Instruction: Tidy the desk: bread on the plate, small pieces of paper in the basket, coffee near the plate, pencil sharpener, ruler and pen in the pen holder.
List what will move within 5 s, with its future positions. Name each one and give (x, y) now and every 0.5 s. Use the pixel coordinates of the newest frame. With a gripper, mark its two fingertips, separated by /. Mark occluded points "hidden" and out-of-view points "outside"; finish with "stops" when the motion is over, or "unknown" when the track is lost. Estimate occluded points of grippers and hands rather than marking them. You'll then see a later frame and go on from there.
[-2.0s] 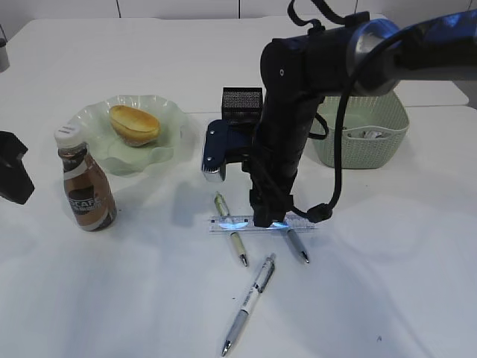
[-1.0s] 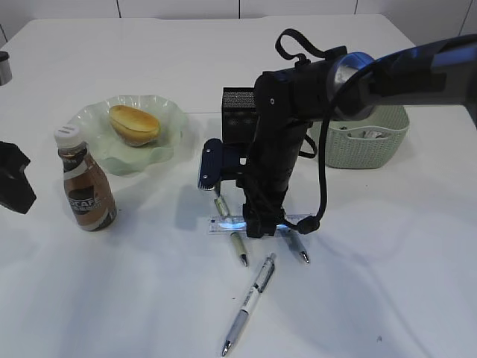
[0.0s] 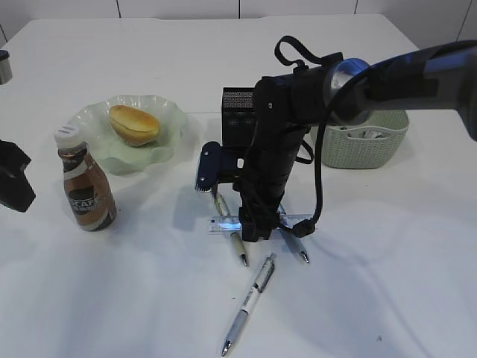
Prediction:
clear plastic ruler: (262, 223) (262, 223) (263, 225) (264, 226) (248, 193) (222, 146) (223, 100) (238, 72) (253, 45) (246, 48) (236, 57)
robot's left gripper: outside/(21, 202) outside/(21, 202) outside/(21, 202) outside/(21, 202) outside/(21, 201) outside/(21, 201) outside/(22, 201) outside/(25, 198) outside/(27, 196) (0, 190)/(28, 194) (1, 188)/(28, 192)
robot's right gripper: (251, 238)/(251, 213) (250, 236)/(250, 215) (250, 235)/(250, 218) (252, 236)/(251, 220) (240, 199)/(241, 182) (206, 160)/(210, 145) (211, 91)/(221, 79) (232, 10)/(247, 2) (247, 17)/(263, 13) (232, 37)/(247, 32) (227, 53)/(242, 48)

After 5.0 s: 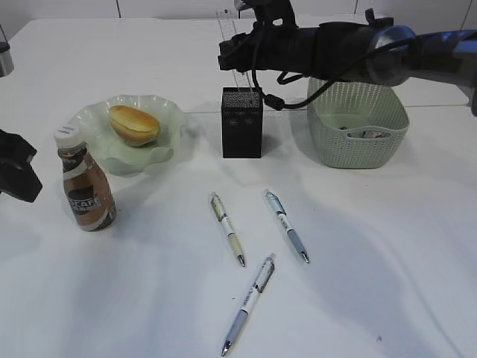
clear plastic ruler: (236, 57) (236, 60) (232, 63) (232, 88) (232, 112) stops
robot's left gripper: (1, 188)/(28, 192) (2, 188)/(29, 192) (2, 188)/(29, 192) (2, 188)/(29, 192) (2, 187)/(29, 191) (2, 187)/(29, 191) (2, 187)/(29, 191) (1, 190)/(28, 194) outside/(24, 201) stops
robot's right gripper: (227, 53)/(242, 48) (227, 54)/(241, 48) (222, 55)/(239, 48) (221, 56)/(240, 48) (215, 54)/(233, 46) (202, 67)/(214, 60) (231, 128)/(238, 117) (288, 104)/(305, 97) (328, 98)/(353, 95) (338, 167)/(365, 162) (286, 186)/(313, 177)

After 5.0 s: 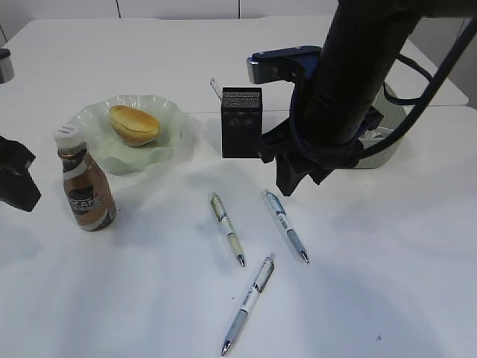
light blue pen: (287, 226) (287, 226) (287, 226) (287, 226) (287, 226) (287, 226) (287, 226) (287, 226) (287, 225) (285, 222) (272, 172)
robot's right gripper: (286, 186)/(313, 177) (277, 191)/(303, 182) (264, 183)/(289, 175) (273, 189)/(296, 181) (271, 190)/(294, 182) (271, 195)/(291, 187) (267, 203)/(288, 196) (268, 210)/(289, 204) (270, 222)/(290, 215) (277, 218)/(283, 216) (265, 168)/(271, 167)

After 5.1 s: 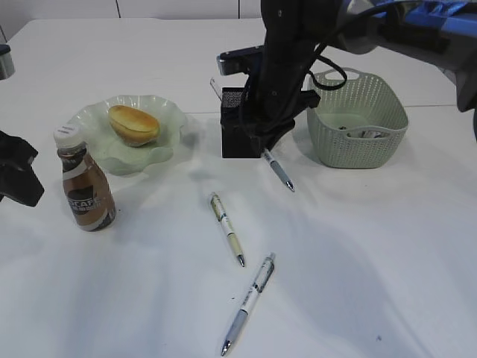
light blue pen: (268, 156) (257, 109) (252, 63) (247, 47) (239, 54) (241, 76) (239, 110) (239, 113) (239, 113) (239, 113) hidden
robot's left gripper: (3, 194)/(31, 197) (4, 193)/(31, 196) (4, 193)/(31, 196) (5, 191)/(32, 194) (6, 189)/(33, 192) (6, 188)/(33, 191) (7, 187)/(34, 190) (7, 186)/(34, 189) (8, 184)/(36, 187) (12, 178)/(39, 181) (12, 178)/(39, 181)
robot's right gripper: (261, 151)/(266, 149) (252, 97)/(258, 95) (250, 56)/(256, 54) (243, 23)/(249, 22) (241, 44)/(246, 44) (241, 66)/(246, 65) (237, 79)/(252, 78) (241, 76)/(258, 74) (260, 100)/(278, 97) (226, 121)/(244, 117) (207, 142)/(225, 137)

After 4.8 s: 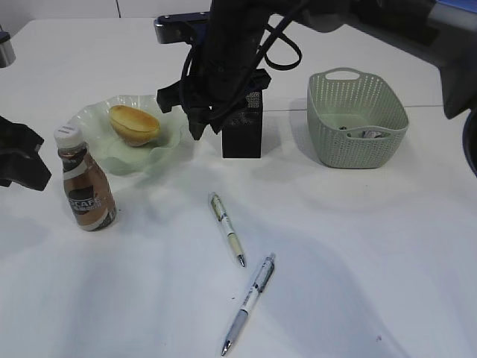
cream yellow pen: (228, 229) (228, 229) (228, 229) (228, 229) (228, 229) (228, 229) (228, 229) (229, 230) (229, 230) (214, 195) (197, 157)
robot's right gripper: (201, 131)/(219, 126) (219, 173)/(237, 167) (210, 198)/(231, 190) (211, 208)/(233, 200) (215, 220)/(235, 211) (215, 225)/(236, 216) (216, 226)/(236, 218) (220, 225)/(232, 220) (223, 224)/(229, 221) (209, 194)/(215, 192) (196, 152)/(202, 150)

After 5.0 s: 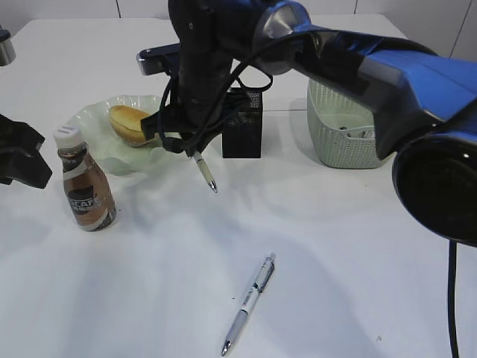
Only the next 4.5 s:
cream yellow pen: (196, 154) (220, 100) (244, 66) (252, 33) (259, 25) (240, 55) (228, 75) (238, 82) (238, 95) (246, 105)
robot's left gripper: (13, 176)/(40, 179) (13, 176)/(40, 179) (13, 174)/(40, 177) (14, 174)/(41, 177) (14, 174)/(41, 177) (10, 174)/(37, 177) (10, 172)/(37, 176) (13, 166)/(40, 170) stops
robot's right gripper: (195, 148)/(201, 146) (217, 94)/(223, 93) (242, 61)/(248, 59) (252, 28)/(258, 27) (260, 19)/(265, 19) (237, 50)/(242, 49) (229, 69)/(234, 68) (238, 78)/(242, 77) (243, 88)/(247, 87) (237, 82)/(253, 79)

